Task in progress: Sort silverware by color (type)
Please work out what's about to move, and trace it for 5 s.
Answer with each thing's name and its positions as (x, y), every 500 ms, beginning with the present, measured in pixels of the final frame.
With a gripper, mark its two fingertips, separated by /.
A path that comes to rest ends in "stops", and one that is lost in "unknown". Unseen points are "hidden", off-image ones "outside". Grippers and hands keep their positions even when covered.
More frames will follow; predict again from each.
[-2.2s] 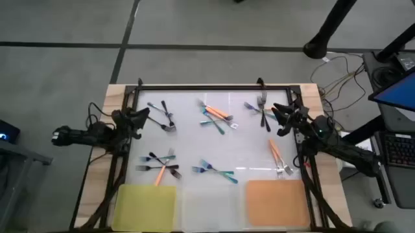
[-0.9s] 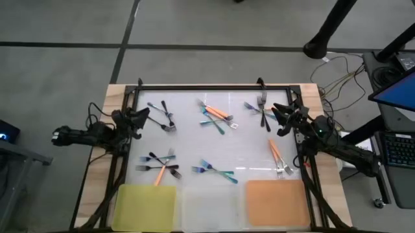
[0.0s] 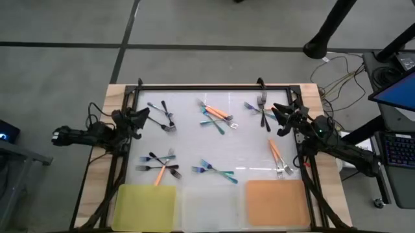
robot's right gripper: (267, 109)/(269, 106) (267, 109)/(269, 106) (267, 109)/(269, 105) (268, 108)/(269, 105) (268, 108)/(269, 106) (266, 110)/(269, 108) (266, 112)/(270, 110) (262, 114)/(266, 113) (262, 114)/(266, 112) (262, 118)/(265, 117) (263, 119)/(265, 117)

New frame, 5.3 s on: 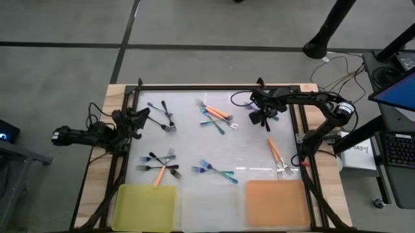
black fork: (264, 113) (265, 113) (266, 113) (266, 113) (266, 113) (266, 113) (266, 110) (259, 115) (252, 141) (259, 168) (267, 185)
robot's right gripper: (263, 117)/(266, 116) (263, 118)/(265, 117) (264, 118)/(266, 117) (266, 117)/(268, 116) (266, 118)/(268, 117) (266, 119)/(267, 118) (267, 115)/(267, 115) (258, 119)/(258, 119) (254, 148)/(254, 148) (267, 178)/(267, 178) (280, 198)/(280, 197)

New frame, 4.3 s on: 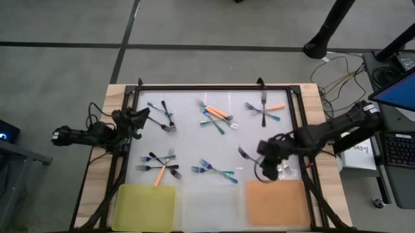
black fork: (255, 161) (264, 178) (272, 195) (277, 202) stops
robot's right gripper: (261, 168)/(261, 168) (275, 190)/(275, 190) (281, 203)/(281, 203) (284, 209)/(286, 207) (280, 211)/(282, 208) (260, 152)/(262, 150) (260, 123)/(263, 121) (264, 118)/(266, 116) (266, 119)/(268, 116) (269, 118)/(271, 116) (269, 118)/(272, 116)

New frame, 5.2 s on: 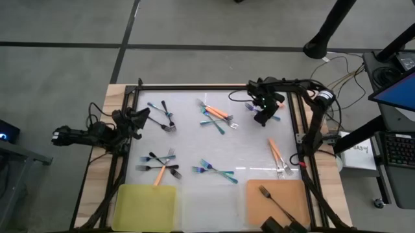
iridescent blue fork: (262, 111) (260, 111) (258, 110) (257, 110) (257, 110) (258, 110) (258, 111) (257, 111) (257, 111) (255, 110) (251, 105)
robot's right gripper: (269, 118)/(271, 115) (263, 109)/(265, 106) (266, 113)/(268, 110) (267, 116)/(269, 113) (264, 115)/(266, 113) (263, 116)/(264, 115) (264, 117)/(264, 116) (262, 118)/(265, 115) (261, 115)/(262, 114) (261, 116)/(262, 115) (260, 110)/(260, 110)

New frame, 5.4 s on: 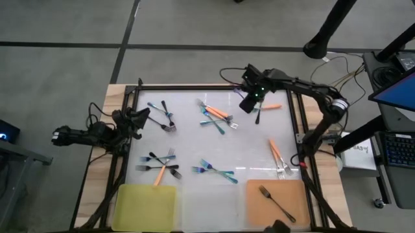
iridescent blue fork: (248, 102) (236, 113) (223, 124) (215, 132) (214, 131) (214, 129) (214, 125) (214, 120) (213, 116) stops
robot's left gripper: (149, 109)/(150, 110) (149, 109)/(150, 110) (149, 108)/(149, 109) (150, 110)/(150, 111) (164, 121)/(164, 122) (172, 122)/(173, 126) (191, 114)/(195, 119) (198, 109)/(203, 114) (201, 104)/(206, 109) (206, 105)/(210, 110) (205, 105)/(205, 105)
robot's right gripper: (246, 103)/(246, 103) (227, 110)/(227, 110) (220, 126)/(220, 126) (215, 133)/(215, 133) (213, 132)/(213, 132) (213, 130)/(213, 130) (214, 114)/(214, 114) stops

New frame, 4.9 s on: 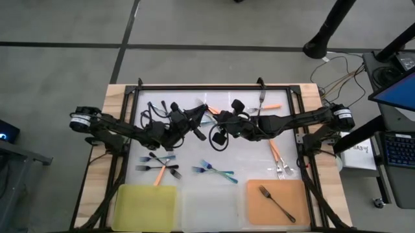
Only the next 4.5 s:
iridescent blue fork: (213, 116) (211, 111) (187, 142) (166, 171) (161, 190) (153, 197) (150, 196) (147, 195) (140, 196) (130, 197)
robot's left gripper: (205, 105)/(205, 106) (204, 105)/(204, 105) (186, 121)/(186, 121) (156, 164)/(156, 164) (160, 180)/(160, 180) (148, 182)/(148, 182) (136, 176)/(136, 176) (140, 178)/(140, 178) (150, 179)/(150, 179) (146, 176)/(146, 176)
robot's right gripper: (214, 116)/(214, 116) (218, 122)/(220, 117) (238, 120)/(240, 116) (236, 122)/(238, 118) (234, 123)/(236, 119) (234, 122)/(236, 119) (232, 122)/(235, 119) stops

